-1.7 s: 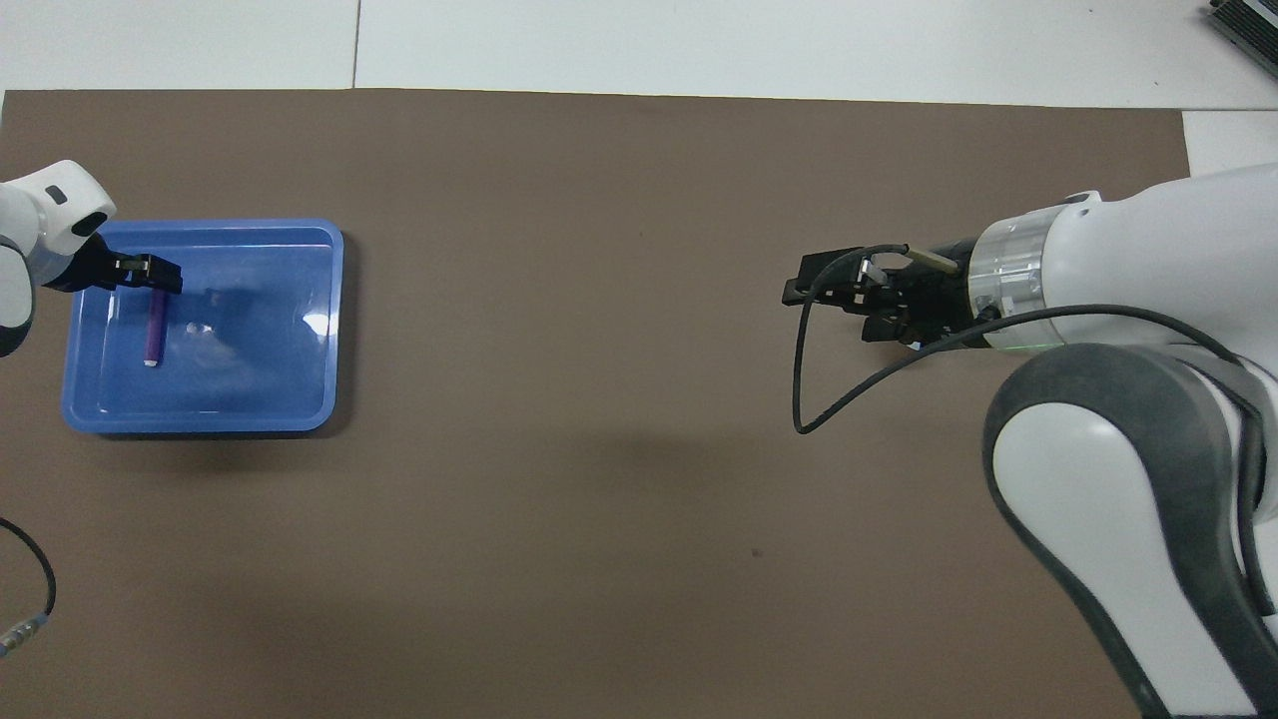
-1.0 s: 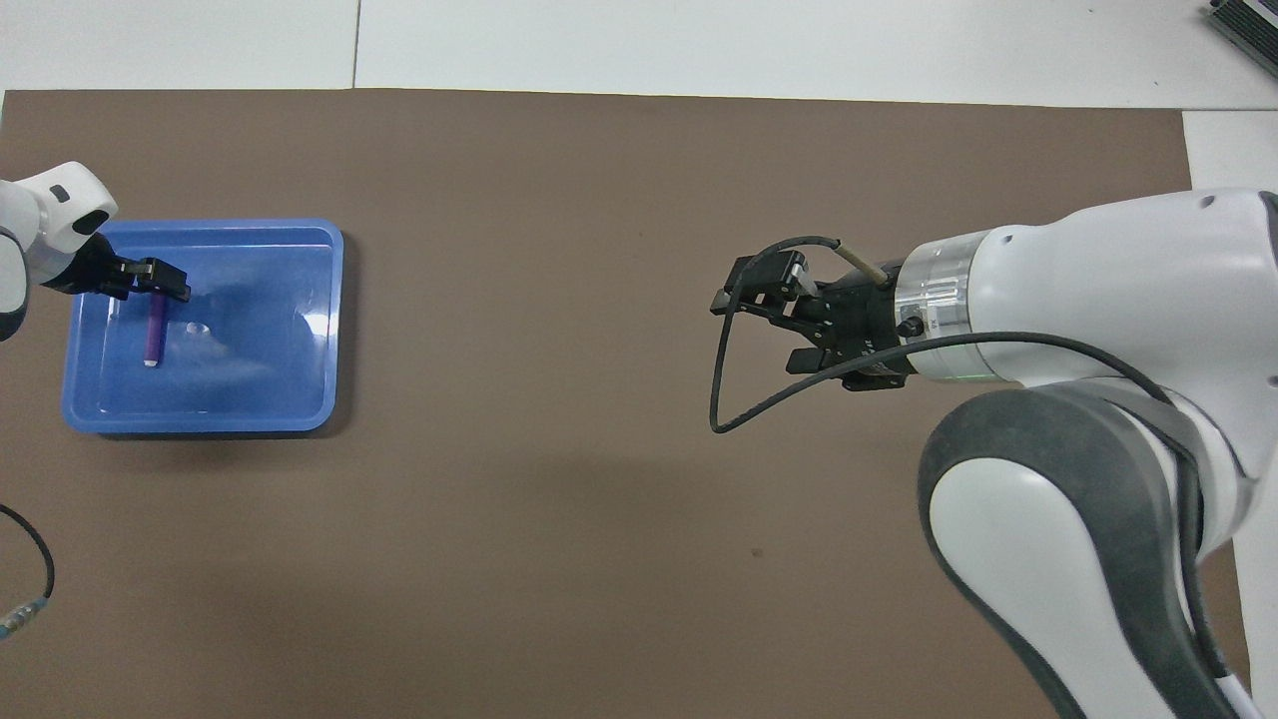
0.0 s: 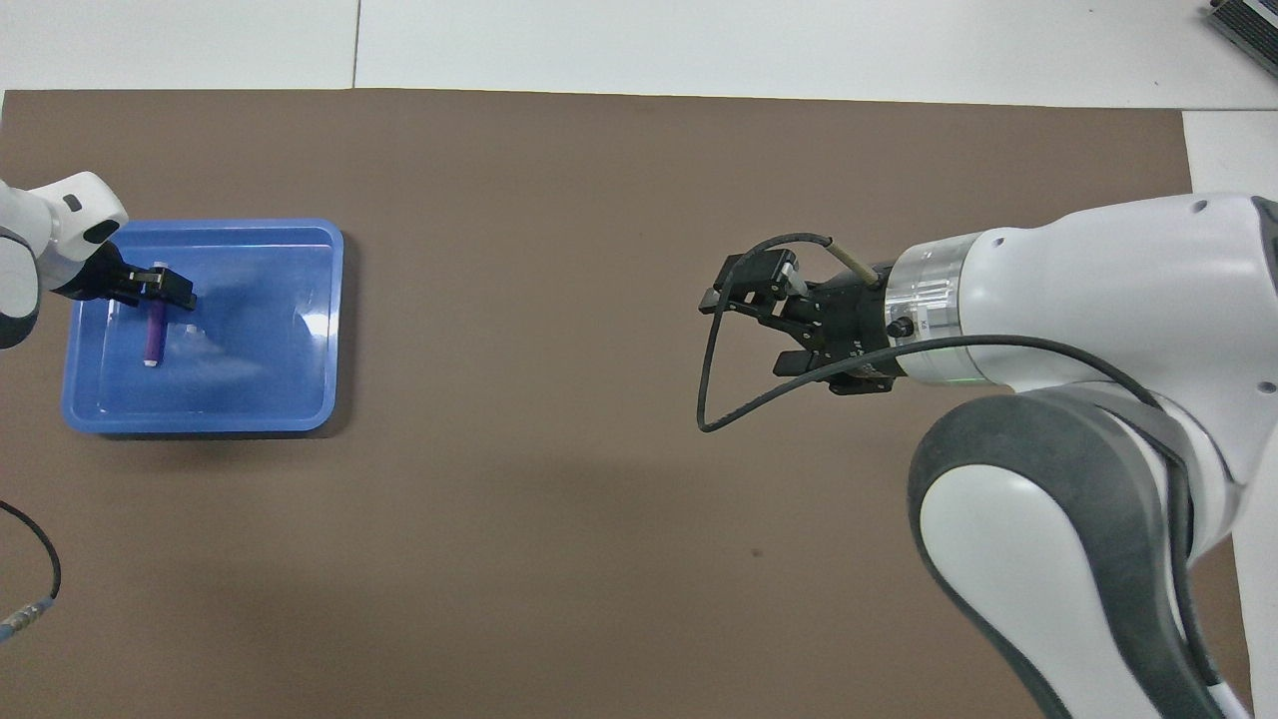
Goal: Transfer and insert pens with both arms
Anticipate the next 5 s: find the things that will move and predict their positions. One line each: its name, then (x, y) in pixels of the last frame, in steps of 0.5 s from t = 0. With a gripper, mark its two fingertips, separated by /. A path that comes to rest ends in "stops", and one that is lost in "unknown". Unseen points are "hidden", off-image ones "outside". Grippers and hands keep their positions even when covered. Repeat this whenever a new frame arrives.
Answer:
purple pen: (156, 316) (154, 316) (152, 316) (155, 317) (190, 331) (248, 349) (306, 373) (361, 377) (443, 373) (500, 369) (570, 378)
robot's left gripper: (188, 300)/(133, 297) (171, 303)/(146, 300) (165, 304)/(153, 303) (160, 304)/(148, 303) (208, 318)/(197, 319) (254, 334)/(241, 341) (306, 362)/(296, 372) (386, 370)/(377, 382) (453, 364)/(446, 378) (513, 359)/(508, 374) (568, 372)/(564, 387)
robot's right gripper: (777, 361)/(709, 304) (766, 363)/(698, 305) (765, 364)/(696, 306) (755, 365)/(687, 305) (750, 362)/(684, 298) (734, 364)/(670, 296) (707, 366)/(649, 292) (665, 403)/(602, 333) (619, 423)/(557, 355) (602, 410)/(543, 341) (594, 404)/(543, 345)

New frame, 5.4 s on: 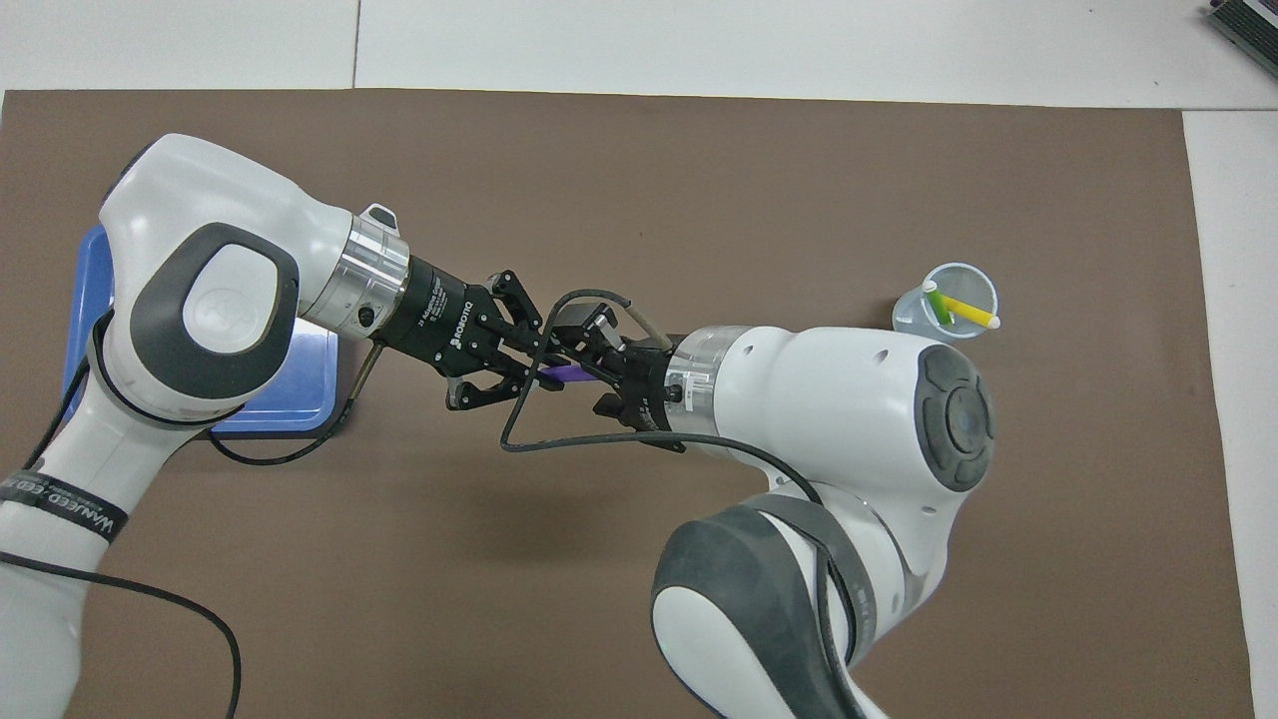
purple pen: (565, 373) (563, 371) (561, 369) (561, 368) (654, 352) (756, 333) (879, 301) (960, 284) (957, 305) (955, 324) (955, 325)
robot's left gripper: (560, 364)/(555, 380) (559, 364)/(555, 379) (557, 361)/(552, 377) (557, 360)/(552, 376) (529, 319)/(503, 399) (475, 313)/(424, 387) (421, 314)/(341, 354) (352, 292)/(260, 305) (304, 277)/(207, 291) (260, 272)/(149, 286) (222, 282)/(108, 270)
robot's right gripper: (601, 398)/(553, 340) (588, 380)/(565, 352) (582, 374)/(572, 361) (583, 373)/(572, 361) (665, 346)/(652, 337) (784, 330)/(769, 328) (930, 285)/(915, 292) (1002, 272)/(989, 281) (989, 294)/(977, 303) (1001, 295)/(968, 317) (1030, 276)/(953, 320)

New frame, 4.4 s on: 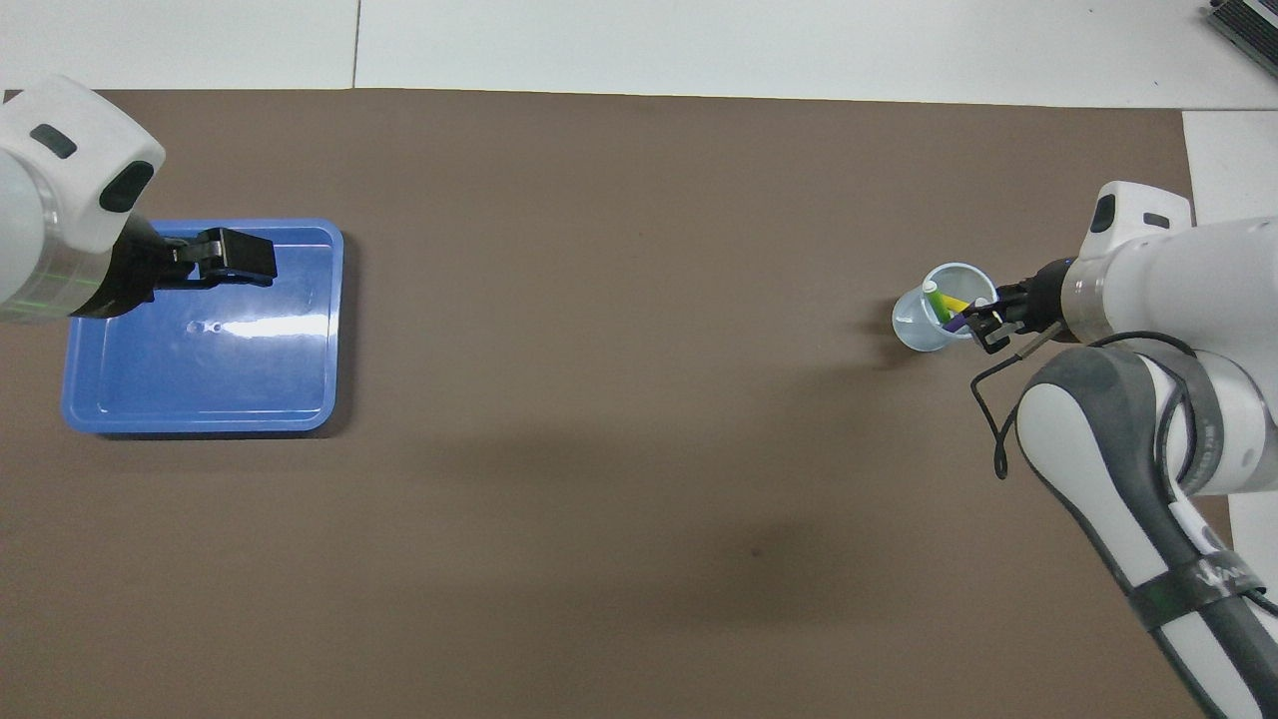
robot's left gripper: (262, 271)/(152, 286) (224, 281)/(110, 270) (213, 289)/(96, 272) (197, 303)/(80, 276) (201, 310)/(85, 283) (215, 311)/(101, 285) (223, 313)/(111, 287) stops
robot's right gripper: (997, 298)/(971, 314) (1028, 275)/(954, 319) (1096, 319)/(997, 367) (1095, 338)/(995, 377) (1081, 331)/(980, 364) (1149, 359)/(1039, 391) (1184, 350)/(1076, 373) (1260, 348)/(1149, 360) (1248, 344)/(1137, 359) (1248, 339)/(1137, 353) (1229, 327)/(1121, 343)

